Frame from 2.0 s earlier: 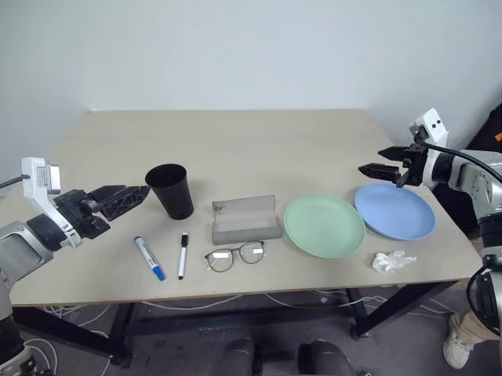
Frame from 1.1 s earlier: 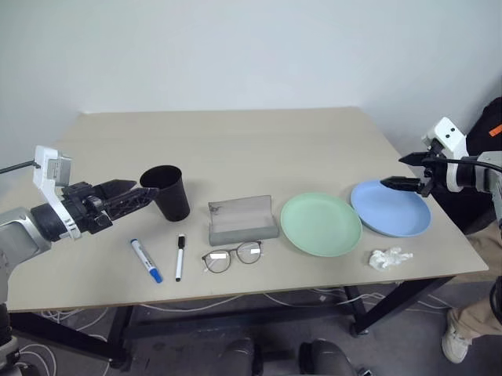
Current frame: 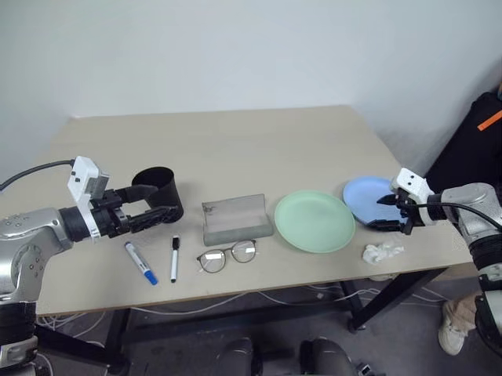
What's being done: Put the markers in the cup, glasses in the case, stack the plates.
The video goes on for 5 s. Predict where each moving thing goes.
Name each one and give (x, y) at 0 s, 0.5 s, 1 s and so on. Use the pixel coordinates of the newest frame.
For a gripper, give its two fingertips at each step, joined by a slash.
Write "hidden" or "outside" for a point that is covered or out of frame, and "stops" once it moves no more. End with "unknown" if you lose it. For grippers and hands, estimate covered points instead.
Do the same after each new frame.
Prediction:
blue plate: (383, 204) (383, 204) (383, 204) (384, 195) (353, 174) (329, 185) (316, 201) (303, 218) (300, 221) stops
crumpled white tissue: (381, 252) (381, 252) (381, 252) (380, 251) (373, 248) (371, 248) (370, 249) (369, 250) stops
eyeglasses: (227, 255) (227, 255) (227, 255) (227, 254) (221, 256) (218, 257) (215, 257) stops
gray glasses case: (237, 220) (237, 220) (237, 220) (237, 219) (229, 220) (226, 221) (223, 221) stops
black-capped marker: (175, 259) (175, 259) (175, 259) (175, 257) (168, 260) (164, 262) (161, 263) (158, 264) stops
blue-capped marker: (141, 263) (141, 263) (141, 263) (142, 261) (133, 265) (131, 266) (128, 267) (124, 269) stops
black cup: (159, 194) (159, 194) (159, 194) (159, 193) (149, 196) (147, 196) (144, 197) (140, 198) stops
right gripper: (376, 202)/(366, 226) (371, 210)/(360, 232) (369, 215)/(363, 227) (373, 208)/(369, 213) (351, 191)/(347, 197) (332, 205)/(330, 213) (320, 220)/(321, 230) (308, 236)/(312, 248) (317, 236)/(323, 258) (339, 235)/(343, 262) (351, 239)/(353, 260)

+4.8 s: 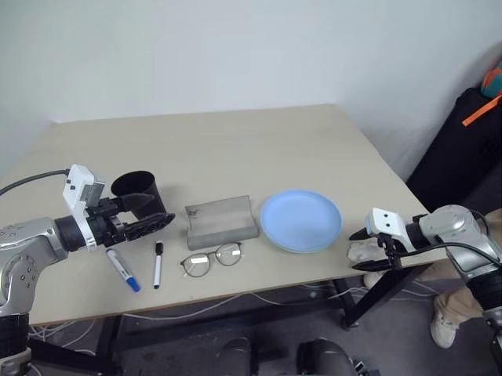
crumpled white tissue: (366, 251) (365, 244) (342, 220) (317, 205) (308, 212) (302, 215) (298, 217) stops
left gripper: (155, 197)/(175, 215) (155, 197)/(175, 215) (155, 197)/(175, 215) (155, 197)/(175, 215) (163, 201)/(184, 219) (181, 210)/(196, 235) (200, 222)/(208, 253) (213, 233)/(213, 269) (216, 241)/(215, 274) (217, 250)/(217, 274) (220, 254)/(220, 268)
right gripper: (348, 239)/(351, 267) (355, 238)/(357, 250) (336, 216)/(336, 223) (312, 201)/(311, 208) (313, 197)/(309, 219) (316, 198)/(315, 226) (319, 199)/(321, 231) (318, 196)/(318, 229) stops

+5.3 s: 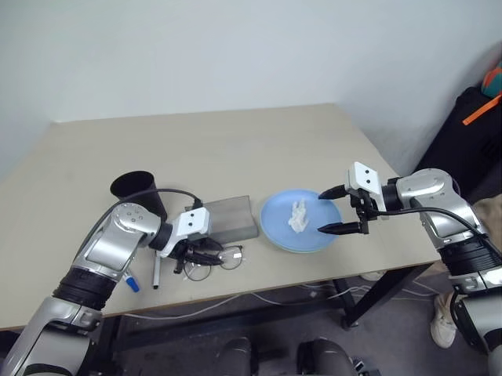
eyeglasses: (213, 263) (214, 264) (214, 264) (215, 264) (219, 263) (225, 239) (227, 209) (225, 218) (226, 228) (225, 232) (226, 233)
left gripper: (224, 249)/(224, 262) (224, 250)/(223, 263) (221, 250)/(220, 264) (218, 253)/(217, 263) (222, 255)/(221, 258) (227, 231)/(226, 234) (228, 202)/(228, 205) (227, 210)/(226, 213) (229, 222)/(228, 225) (229, 225)/(228, 230) (233, 208)/(233, 222)

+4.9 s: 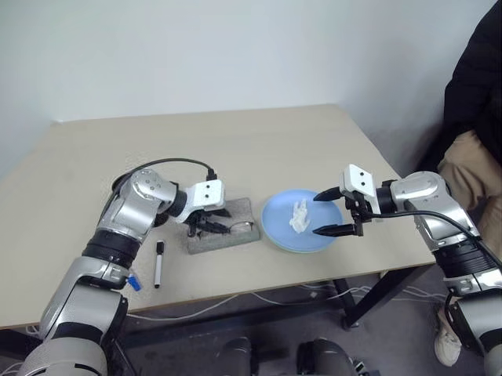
gray glasses case: (222, 226) (222, 226) (223, 227) (222, 231) (224, 237) stops
left gripper: (232, 216)/(231, 231) (230, 205)/(230, 216) (227, 202)/(226, 208) (231, 208)/(231, 211) (237, 224)/(236, 227) (230, 213)/(229, 216) (210, 201)/(218, 209) (181, 195)/(213, 213) (155, 207)/(199, 220) (147, 225)/(192, 235) (146, 240)/(186, 247)

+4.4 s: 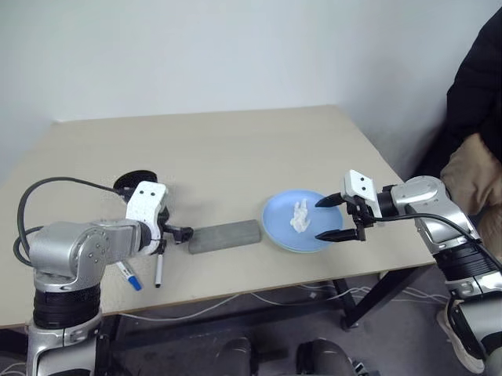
black-capped marker: (158, 265) (158, 265) (158, 265) (158, 265) (159, 265) (161, 259) (168, 232) (171, 184) (138, 142) (124, 144) (127, 165)
left gripper: (147, 222)/(193, 233) (146, 237)/(187, 245) (145, 251)/(181, 257) (151, 261)/(171, 264) (157, 264)/(163, 265) (158, 259)/(164, 260) (166, 232)/(171, 234) (168, 188)/(173, 189) (135, 147)/(142, 147) (122, 149)/(129, 149) (125, 170)/(132, 169)
right gripper: (315, 206)/(315, 237) (314, 206)/(314, 238) (314, 207)/(314, 238) (313, 207)/(313, 238) (312, 207)/(312, 238) (312, 207)/(312, 238) (311, 207)/(311, 238) (311, 206)/(310, 238) (308, 205)/(307, 236) (309, 193)/(307, 224) (312, 185)/(309, 216)

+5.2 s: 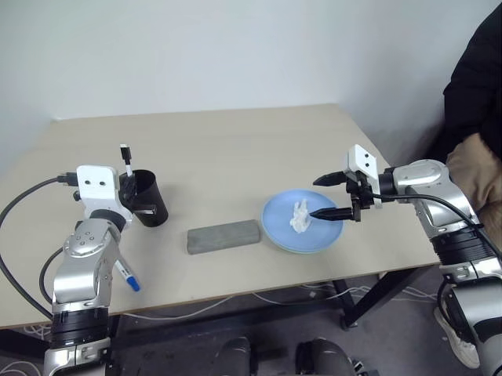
black-capped marker: (129, 172) (132, 183) (134, 194) (137, 203) stops
blue-capped marker: (123, 269) (123, 269) (123, 269) (123, 269) (123, 269) (123, 269) (123, 269) (123, 269) (124, 267) (124, 266) (114, 252)
left gripper: (126, 176)/(133, 175) (117, 173)/(138, 173) (108, 170)/(142, 170) (100, 163)/(145, 165) (98, 145)/(144, 150) (80, 184)/(126, 185) (75, 237)/(118, 234) (85, 256)/(126, 248) (97, 266)/(136, 252) (110, 265)/(131, 257) (109, 251)/(116, 248)
right gripper: (312, 183)/(309, 215) (312, 184)/(309, 215) (312, 184)/(309, 215) (312, 184)/(309, 215) (312, 185)/(310, 216) (311, 190)/(310, 221) stops

